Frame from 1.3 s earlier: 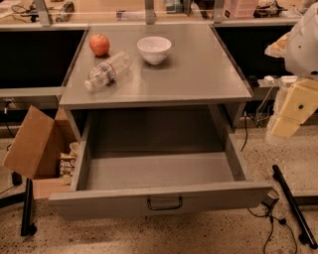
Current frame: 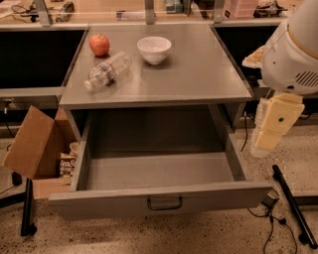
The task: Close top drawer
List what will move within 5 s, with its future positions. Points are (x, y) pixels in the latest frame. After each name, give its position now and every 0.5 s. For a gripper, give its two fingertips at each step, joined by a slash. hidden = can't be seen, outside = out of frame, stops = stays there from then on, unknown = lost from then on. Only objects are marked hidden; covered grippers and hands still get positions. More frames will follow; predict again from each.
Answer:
gray drawer with black handle: (160, 166) (160, 166) (160, 166) (160, 166) (160, 166) (160, 166) (160, 165) (159, 163) (159, 161) stops
robot gripper with yellow fingers: (243, 63)/(258, 153) (230, 90)/(250, 179) (216, 133)/(233, 197) (209, 173)/(218, 209) (211, 192)/(216, 215) (214, 205)/(216, 219) (217, 205)/(219, 219) (218, 203)/(219, 216) (217, 201)/(217, 212) (217, 200)/(218, 217) (215, 196)/(220, 231)

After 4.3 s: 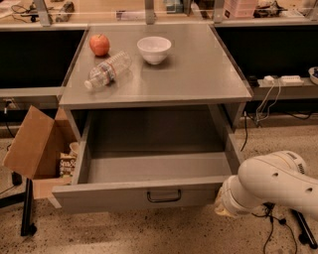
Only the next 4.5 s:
gray drawer with black handle: (159, 161) (159, 159) (158, 144) (157, 138) (157, 136) (157, 131) (157, 128) (156, 125) (156, 123) (156, 121)
robot gripper with yellow fingers: (217, 201)/(217, 213) (215, 198)/(219, 226) (215, 173)/(225, 237) (210, 166)/(216, 209) (208, 165)/(210, 183) (209, 160)/(210, 167) (209, 154)/(210, 158) (210, 151)/(211, 154) (210, 147)/(212, 160) (214, 138)/(216, 175)

